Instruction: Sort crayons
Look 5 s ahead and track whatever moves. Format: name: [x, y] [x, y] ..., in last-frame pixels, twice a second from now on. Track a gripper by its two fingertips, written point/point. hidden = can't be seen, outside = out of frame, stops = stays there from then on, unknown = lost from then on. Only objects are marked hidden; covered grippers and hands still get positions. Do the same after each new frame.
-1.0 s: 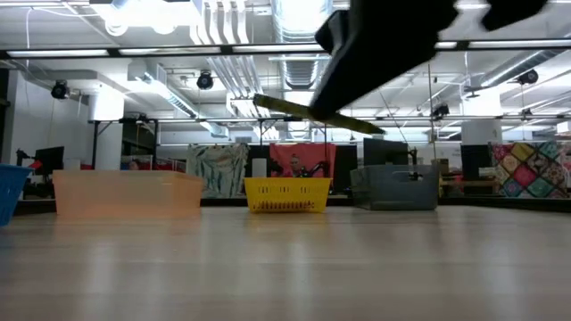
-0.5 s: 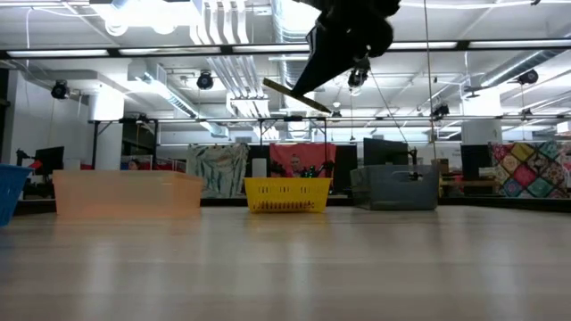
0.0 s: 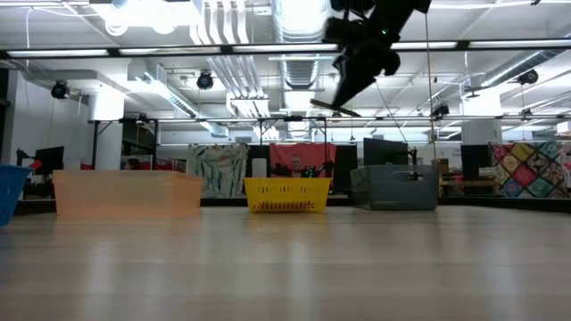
yellow-green crayon: [335, 108] [365, 126] [382, 147] [387, 160] hidden hidden hidden hidden hidden hidden hidden
robot's right gripper: [331, 106]/[331, 106] [365, 123]/[365, 123] [386, 145]/[386, 145] [387, 161]/[387, 161] [399, 168]/[399, 168] [406, 178]/[406, 178] [404, 177]/[404, 177] [400, 164]/[400, 165] [393, 70]/[390, 75] [424, 9]/[418, 16] [435, 16]/[427, 22]

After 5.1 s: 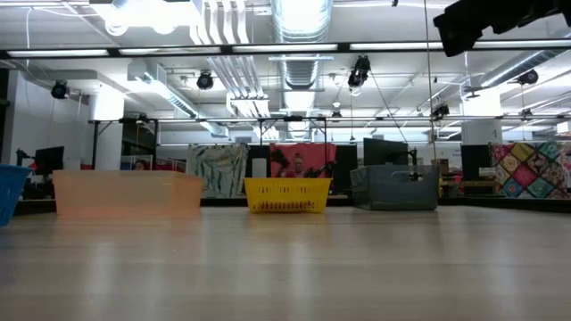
robot's left gripper: outside [204, 8]/[201, 2] [174, 15]/[171, 9] [144, 23]/[140, 17] [137, 51]/[132, 45] [142, 69]/[138, 63] [143, 72]/[139, 66] [144, 75]/[140, 70] [145, 81]/[142, 75] [146, 86]/[143, 81] [147, 91]/[144, 86]
robot's right gripper: [441, 16]/[433, 23] outside/[466, 2] outside [484, 4]/[474, 11] [486, 16]/[478, 20] [477, 63]/[469, 64] [471, 78]/[463, 79] stops

